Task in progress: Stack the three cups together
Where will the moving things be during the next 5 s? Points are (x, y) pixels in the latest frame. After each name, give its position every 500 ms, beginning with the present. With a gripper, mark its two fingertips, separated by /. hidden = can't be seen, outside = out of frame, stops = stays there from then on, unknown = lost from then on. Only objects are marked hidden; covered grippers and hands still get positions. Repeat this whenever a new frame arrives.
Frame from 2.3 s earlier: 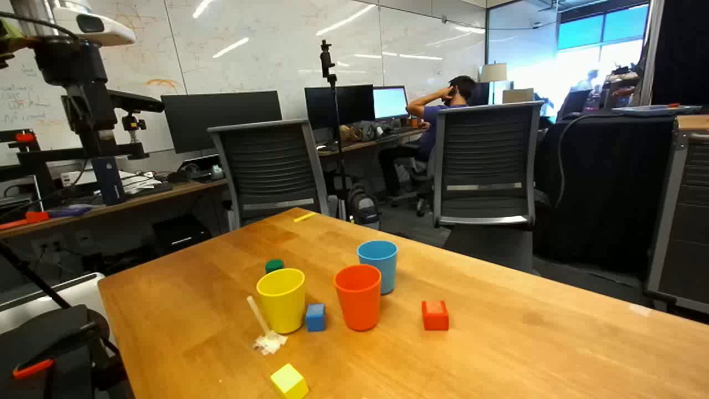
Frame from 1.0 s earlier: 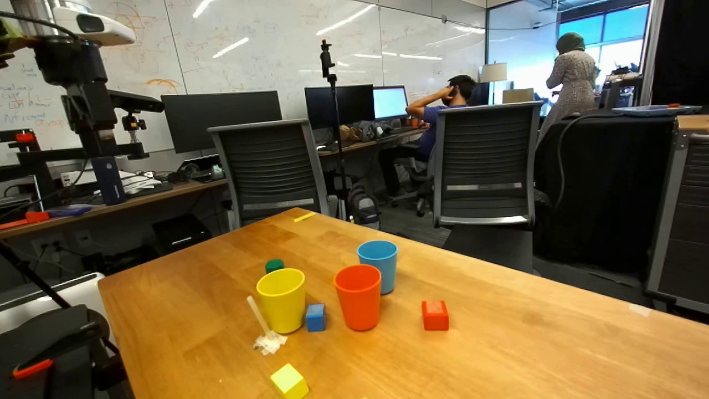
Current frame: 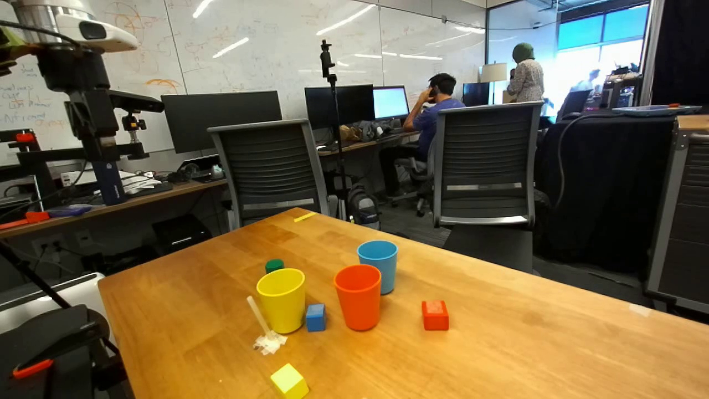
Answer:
gripper: (114, 160)/(100, 161) (139, 150)/(126, 149) (173, 136)/(163, 132) (213, 132)/(205, 128) (256, 137)/(247, 135) (281, 163)/(271, 158) (277, 180)/(268, 173) (271, 209)/(265, 199) (274, 229)/(269, 215) (279, 251)/(274, 233) (283, 267)/(278, 246)

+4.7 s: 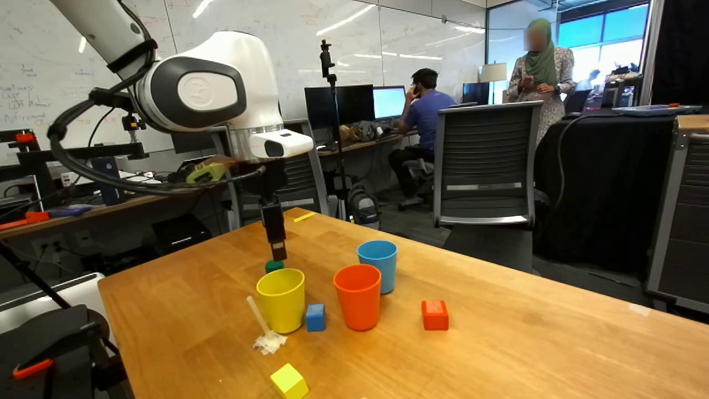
yellow cup: (282, 300) (282, 300) (282, 300) (283, 300) (284, 298) (284, 273) (305, 224) (334, 203) (350, 227) (350, 245) (350, 263)
gripper: (281, 258)/(276, 239) (284, 274)/(279, 253) (283, 285)/(279, 265) (283, 286)/(281, 278) (284, 283)/(284, 282) (281, 262)/(281, 261) (304, 205)/(304, 204) (336, 187)/(336, 186) (349, 213)/(349, 212) (347, 235)/(347, 234) (349, 245)/(349, 244)

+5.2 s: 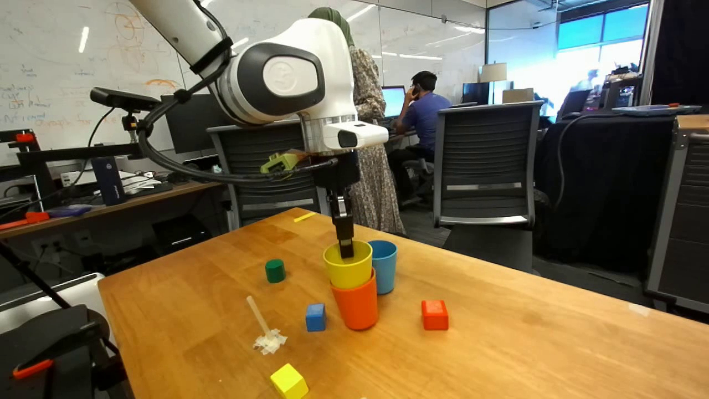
yellow cup: (350, 270) (348, 283) (348, 285) (348, 285) (349, 286) (346, 281) (336, 265) (345, 226) (354, 188) (363, 154) (372, 179)
orange cup: (356, 297) (350, 297) (349, 298) (350, 299) (350, 300) (347, 295) (338, 277) (347, 238) (356, 199) (365, 165) (373, 190)
gripper: (348, 256)/(348, 255) (347, 270)/(345, 263) (347, 272)/(342, 254) (348, 279)/(340, 259) (349, 298)/(343, 283) (344, 279)/(343, 276) (334, 258)/(333, 257) (333, 224)/(332, 223) (344, 167)/(343, 166) (363, 149)/(362, 148) (371, 175)/(371, 174)

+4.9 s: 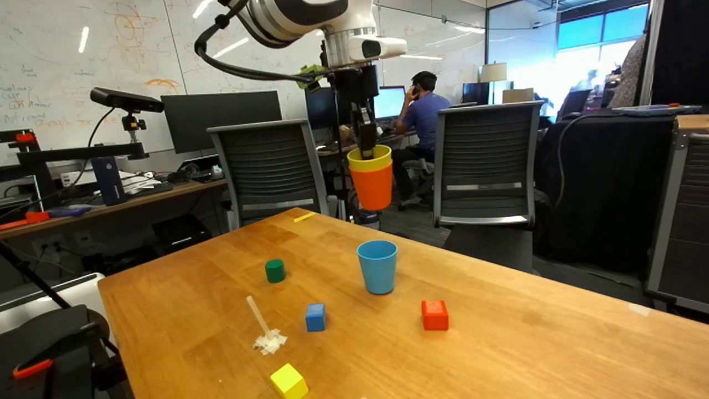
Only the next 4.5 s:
yellow cup: (370, 172) (376, 198) (378, 215) (376, 224) (375, 237) (374, 247) (374, 251) stops
orange cup: (372, 183) (376, 208) (378, 225) (376, 235) (375, 248) (375, 258) (375, 262) stops
gripper: (370, 168)/(369, 167) (374, 194)/(374, 193) (376, 209)/(375, 208) (374, 219)/(374, 218) (372, 227)/(371, 226) (376, 251)/(375, 247) (378, 253)/(373, 239) (364, 216)/(355, 202) (315, 192)/(301, 182) (292, 193)/(275, 184)

